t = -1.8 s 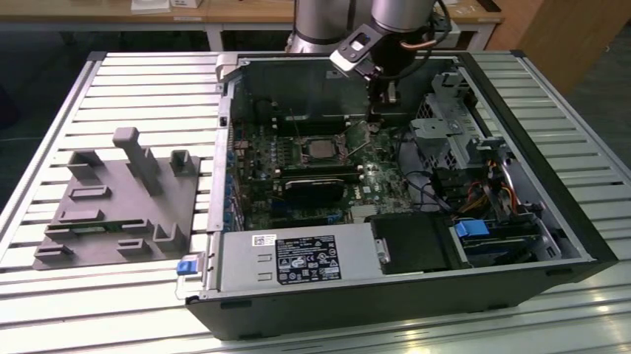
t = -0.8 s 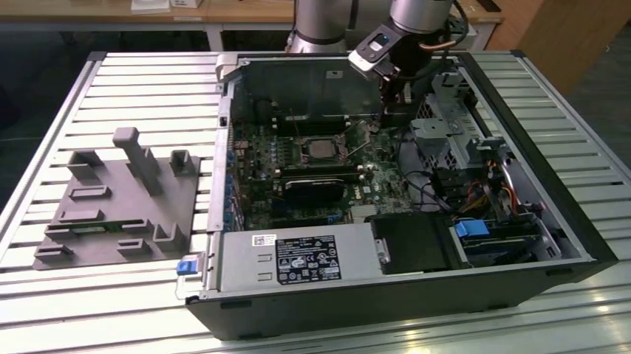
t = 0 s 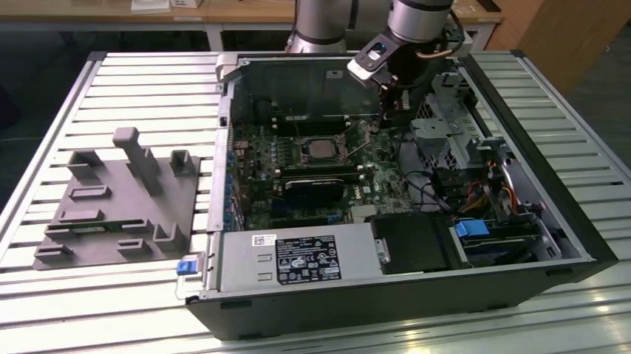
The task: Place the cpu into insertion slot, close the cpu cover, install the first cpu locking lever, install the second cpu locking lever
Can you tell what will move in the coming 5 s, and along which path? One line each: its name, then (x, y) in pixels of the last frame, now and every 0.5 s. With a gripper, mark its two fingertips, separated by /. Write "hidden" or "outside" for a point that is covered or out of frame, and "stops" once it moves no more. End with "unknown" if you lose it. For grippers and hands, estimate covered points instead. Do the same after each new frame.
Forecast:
metal cpu locking lever: (358, 148) (358, 148) (358, 148) (358, 148) (358, 148) (358, 148) (357, 148) (356, 147) (354, 147) (350, 146) (346, 146)
gripper: (382, 132)/(382, 132) (381, 135)/(381, 135) (380, 137)/(380, 137) (377, 138)/(377, 138) (377, 138)/(377, 138) (376, 138)/(376, 138) (373, 138)/(373, 138) (370, 138)/(370, 138) (365, 138)/(365, 138) (358, 138)/(358, 138) (351, 139)/(351, 138)

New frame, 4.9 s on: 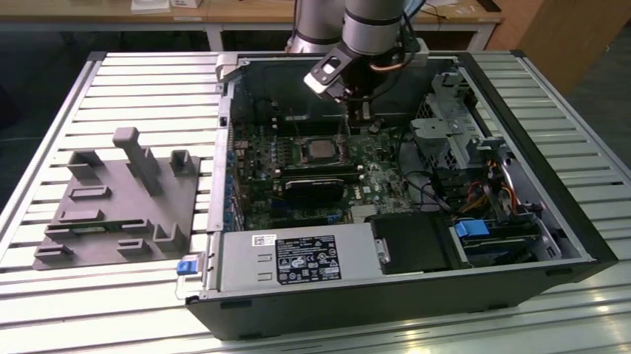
metal cpu locking lever: (346, 146) (343, 146) (341, 146) (339, 147) (337, 148) (335, 149) stops
gripper: (353, 138)/(353, 138) (346, 139)/(346, 139) (343, 139)/(343, 139) (338, 139)/(338, 139) (332, 141)/(332, 141) (328, 143)/(328, 143) (325, 146)/(325, 146) stops

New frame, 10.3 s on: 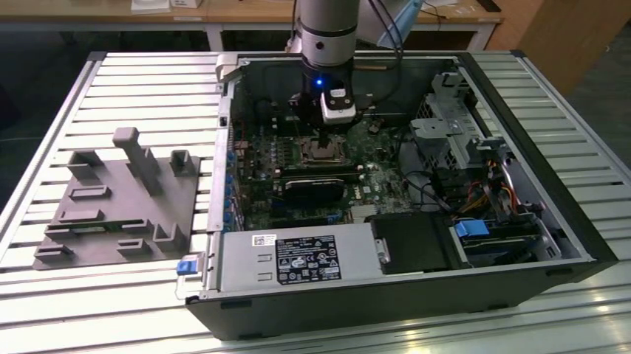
gripper: (325, 150)/(325, 150) (325, 150)/(325, 150) (326, 150)/(326, 150) (326, 149)/(326, 149) (325, 147)/(325, 147) (322, 148)/(322, 148) (318, 149)/(318, 149) (314, 151)/(314, 151) (311, 152)/(311, 152) stops

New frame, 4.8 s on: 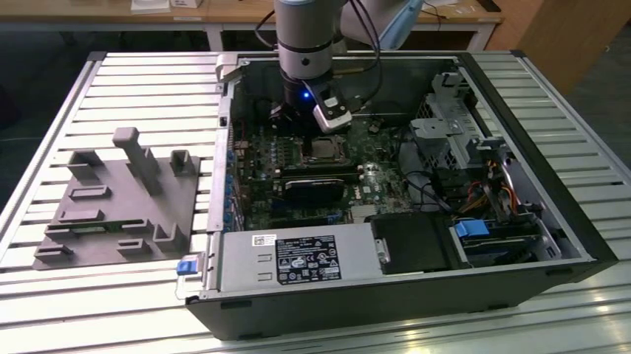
gripper: (309, 153)/(309, 153) (308, 154)/(308, 154) (308, 154)/(308, 154) (308, 154)/(308, 154) (308, 154)/(308, 154) (309, 152)/(308, 152) (309, 151)/(309, 151) (315, 151)/(315, 151) (322, 151)/(322, 151) (322, 149)/(322, 149) (323, 144)/(323, 144)

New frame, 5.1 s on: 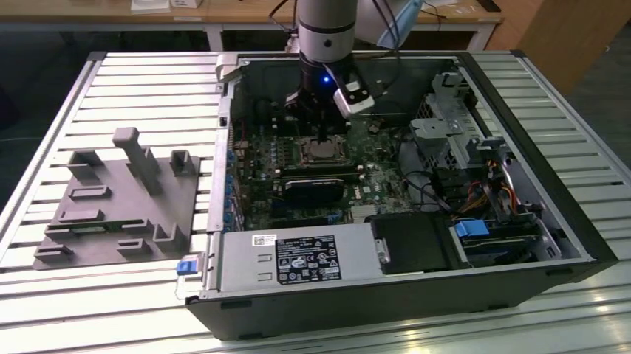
gripper: (323, 143)/(323, 143) (324, 140)/(323, 140) (324, 139)/(323, 139) (324, 139)/(323, 139) (322, 139)/(322, 139) (318, 139)/(318, 139) (312, 139)/(311, 139) (305, 140)/(305, 140) (298, 140)/(298, 140) (293, 141)/(293, 141) (293, 139)/(293, 139)

